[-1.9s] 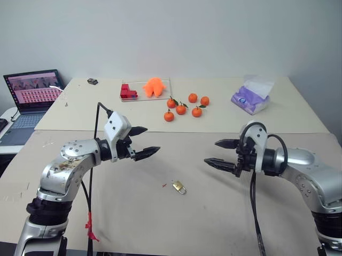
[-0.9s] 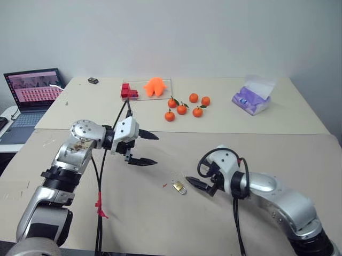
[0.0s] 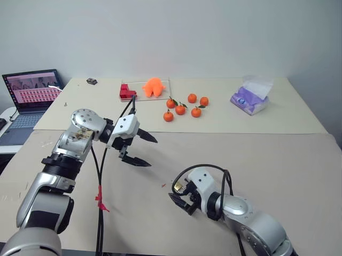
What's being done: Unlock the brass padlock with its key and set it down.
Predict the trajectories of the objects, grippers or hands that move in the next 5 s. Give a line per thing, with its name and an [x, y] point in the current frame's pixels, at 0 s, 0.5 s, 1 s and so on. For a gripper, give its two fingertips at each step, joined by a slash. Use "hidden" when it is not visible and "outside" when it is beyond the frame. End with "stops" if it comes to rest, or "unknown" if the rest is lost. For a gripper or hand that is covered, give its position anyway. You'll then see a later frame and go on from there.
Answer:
brass padlock: [180, 188] [179, 187] [183, 186] [189, 171] [194, 157] [195, 155] [195, 151] [194, 150] [195, 149] [200, 146] [194, 150]
small silver key: [173, 182] [173, 182] [176, 181] [180, 169] [184, 157] [185, 154] [184, 151] [183, 149] [184, 148] [190, 145] [182, 149]
left gripper: [158, 142]/[151, 165] [157, 142]/[150, 166] [158, 142]/[151, 165] [165, 149]/[163, 167] [173, 151]/[177, 159] [178, 151]/[183, 152] [182, 151]/[185, 152] [183, 151]/[184, 151] [184, 149]/[186, 149] [191, 145]/[191, 145] [185, 133]/[190, 130]
right gripper: [184, 179]/[168, 194] [183, 178]/[168, 190] [185, 181]/[176, 188] [188, 166]/[184, 174] [192, 152]/[190, 162] [193, 148]/[191, 159] [192, 145]/[190, 156] [191, 144]/[189, 155] [192, 143]/[190, 154] [198, 140]/[195, 150] [191, 143]/[189, 155]

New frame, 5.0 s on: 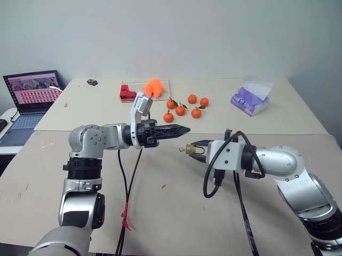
brass padlock: [194, 150] [194, 148] [195, 148] [195, 148] [196, 149] [197, 149] [196, 149] [194, 148] [199, 147] [201, 148] [201, 149]
left gripper: [185, 133]/[190, 130] [183, 150]/[189, 154] [186, 152]/[192, 156] [190, 150]/[196, 153] [195, 150]/[198, 151] [197, 150]/[199, 151] [196, 150]/[198, 150] [194, 150]/[197, 149] [198, 149]/[200, 149] [200, 150]/[202, 150] [201, 150]/[203, 151]
right gripper: [191, 143]/[189, 155] [191, 142]/[189, 153] [192, 142]/[190, 153] [192, 142]/[190, 154] [193, 143]/[191, 155] [193, 143]/[191, 154] [196, 138]/[191, 161] [210, 139]/[206, 150] [205, 146]/[203, 150] [203, 148]/[202, 150] [206, 151]/[205, 153]

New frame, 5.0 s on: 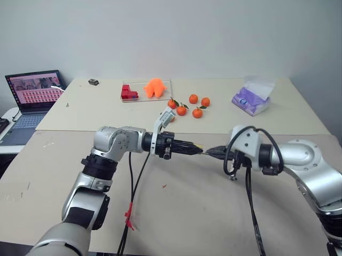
brass padlock: [201, 149] [194, 149] [186, 148] [185, 153] [186, 167] [188, 181] [186, 182] [184, 182] [181, 181] [178, 179] [177, 180]
left gripper: [201, 150]/[203, 151] [195, 150]/[197, 150] [187, 150]/[189, 150] [186, 154]/[188, 154] [187, 167]/[190, 166] [189, 180]/[192, 178] [187, 181]/[191, 179] [186, 181]/[189, 179] [181, 179]/[187, 176] [174, 177]/[185, 172] [151, 163]/[160, 166]
right gripper: [206, 151]/[205, 153] [213, 172]/[212, 173] [217, 157]/[214, 171] [213, 144]/[207, 171] [210, 146]/[204, 173] [207, 148]/[201, 175] [212, 151]/[206, 178] [211, 151]/[206, 178] [210, 150]/[204, 177] [208, 150]/[203, 177] [214, 150]/[208, 175]

